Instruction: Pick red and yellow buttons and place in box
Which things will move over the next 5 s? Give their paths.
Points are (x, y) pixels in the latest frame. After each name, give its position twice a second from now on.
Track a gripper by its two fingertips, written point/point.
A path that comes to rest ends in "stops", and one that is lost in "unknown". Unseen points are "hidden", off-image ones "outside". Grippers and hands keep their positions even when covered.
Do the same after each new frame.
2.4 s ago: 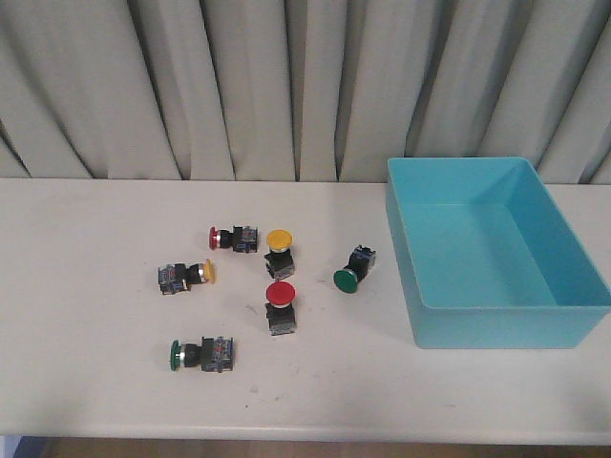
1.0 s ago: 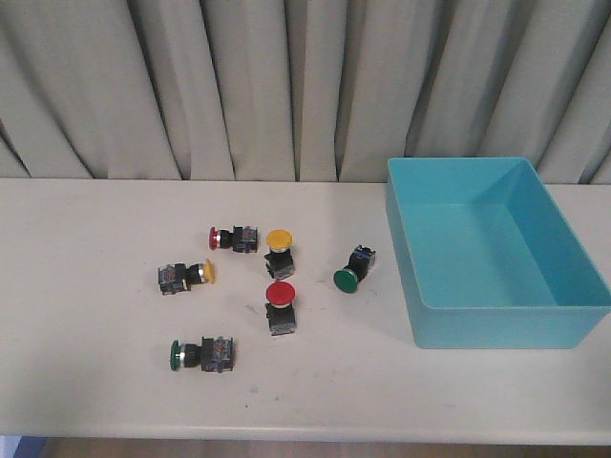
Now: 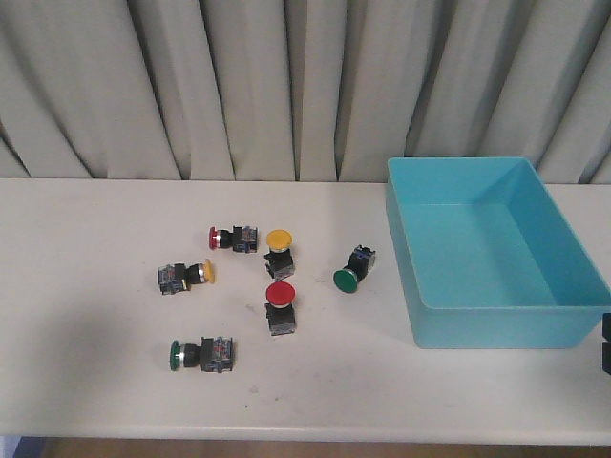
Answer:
red mushroom push button: (281, 308) (281, 308) (281, 308) (281, 308) (281, 308) (281, 308) (279, 287) (276, 254) (234, 269) (223, 287) (251, 293)
robot's left gripper: outside (95, 275)/(128, 318) (222, 281)/(233, 324) (266, 270)/(274, 307) (280, 294)/(287, 324) (286, 294)/(292, 317) (288, 302)/(292, 324) (278, 239)/(287, 260) (192, 231)/(206, 255) (236, 252)/(242, 288) (255, 264)/(255, 306)
robot's right gripper: outside outside outside outside outside outside outside (593, 344)/outside (512, 362)/(555, 337) (388, 366)/(405, 313) (269, 359)/(270, 291)

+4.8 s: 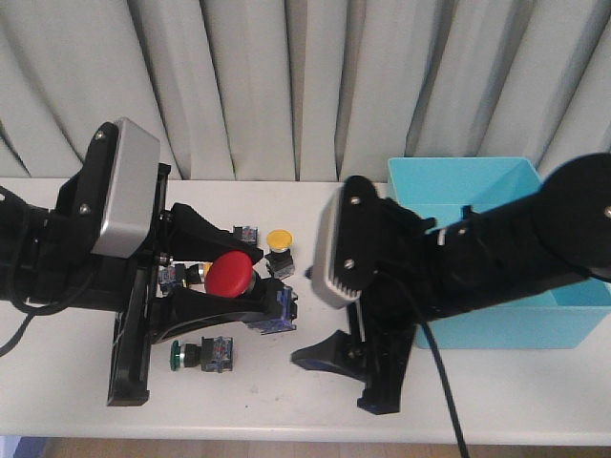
red mushroom push button: (251, 292) (250, 295) (250, 296) (274, 294) (530, 207) (543, 258) (507, 279) (502, 284) stops
robot's left gripper: (255, 263)/(255, 305) (256, 266)/(256, 309) (256, 268)/(256, 311) (252, 249)/(252, 333) (196, 242)/(208, 301) (193, 248)/(205, 305) (193, 248)/(206, 304) (193, 248)/(206, 304) (193, 248)/(206, 304) (181, 228)/(214, 262) (238, 228)/(265, 258)
robot's right gripper: (302, 348)/(309, 287) (259, 342)/(262, 277) (256, 328)/(258, 295) (276, 325)/(279, 293) (518, 244)/(541, 233) (523, 274)/(545, 272) (490, 297)/(509, 296) (485, 271)/(520, 268) (501, 268)/(545, 255) (526, 321)/(571, 307) (525, 319)/(570, 305)

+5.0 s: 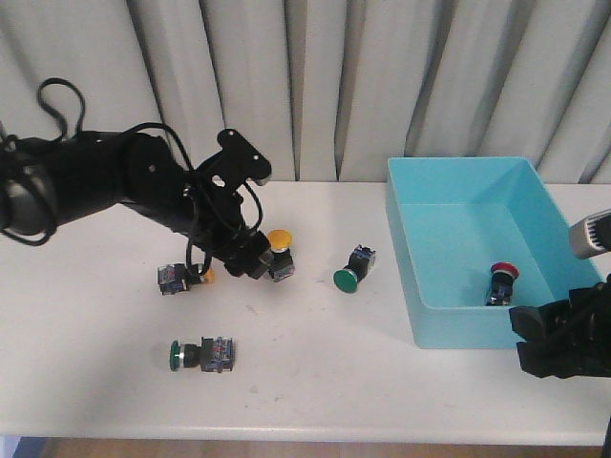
yellow mushroom push button: (279, 255) (279, 255) (279, 255) (276, 242) (243, 211) (194, 239) (202, 294) (270, 325) (300, 333) (302, 329) (302, 328)
robot's left gripper: (238, 228)/(265, 258) (271, 227)/(296, 252) (276, 246)/(295, 266) (276, 251)/(290, 265) (248, 179)/(268, 192) (150, 240)/(175, 260) (178, 284)/(198, 307) (273, 308)/(276, 350) (303, 311)/(302, 358) stops
robot's right gripper: (525, 319)/(570, 305) (526, 319)/(570, 305) (525, 319)/(570, 304) (527, 319)/(572, 304) (529, 318)/(574, 303) (529, 318)/(574, 303) (529, 321)/(574, 305) (445, 389)/(466, 348) (383, 378)/(390, 317) (311, 377)/(318, 310) (308, 362)/(315, 316)

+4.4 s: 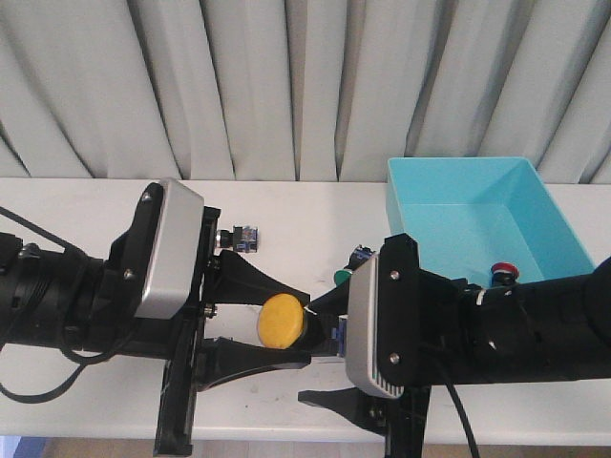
yellow mushroom push button: (302, 329) (302, 328) (304, 324) (319, 304) (359, 292) (407, 283) (455, 273) (464, 275) stops
robot's left gripper: (303, 311)/(303, 357) (304, 311)/(303, 358) (304, 308)/(303, 358) (294, 279)/(299, 361) (239, 242)/(256, 301) (235, 236)/(254, 294) (234, 237)/(254, 294) (234, 237)/(254, 294) (235, 237)/(254, 294) (236, 239)/(255, 296) (236, 244)/(256, 294)
robot's right gripper: (313, 385)/(319, 318) (308, 366)/(315, 313) (308, 359)/(313, 324) (315, 353)/(320, 319) (450, 268)/(469, 252) (479, 245)/(499, 241) (459, 285)/(477, 283) (453, 283)/(480, 280) (484, 212)/(515, 207) (566, 334)/(604, 323) (578, 366)/outside

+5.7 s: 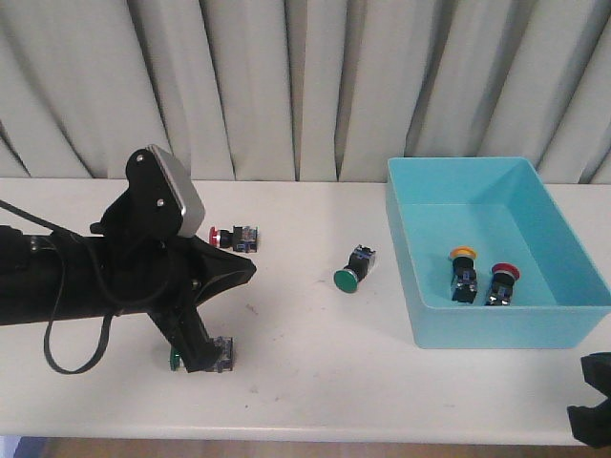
robot's left gripper: (248, 271)/(248, 271) (248, 271)/(248, 271) (92, 251)/(92, 251) outside outside outside outside stops
robot's right gripper: (596, 371)/(596, 371) (596, 373)/(596, 373) (596, 373)/(596, 373) (596, 373)/(596, 373) (596, 373)/(596, 373) (596, 373)/(596, 373) (596, 373)/(596, 373) (596, 373)/(596, 373) (596, 373)/(596, 373) (596, 373)/(596, 373) outside

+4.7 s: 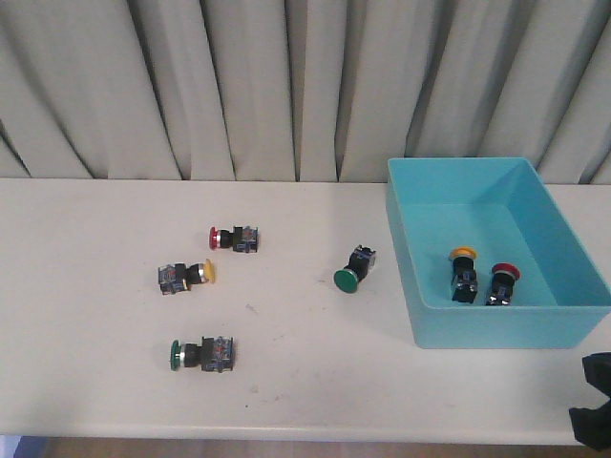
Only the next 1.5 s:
robot's right gripper: (599, 371)/(599, 371) outside outside outside

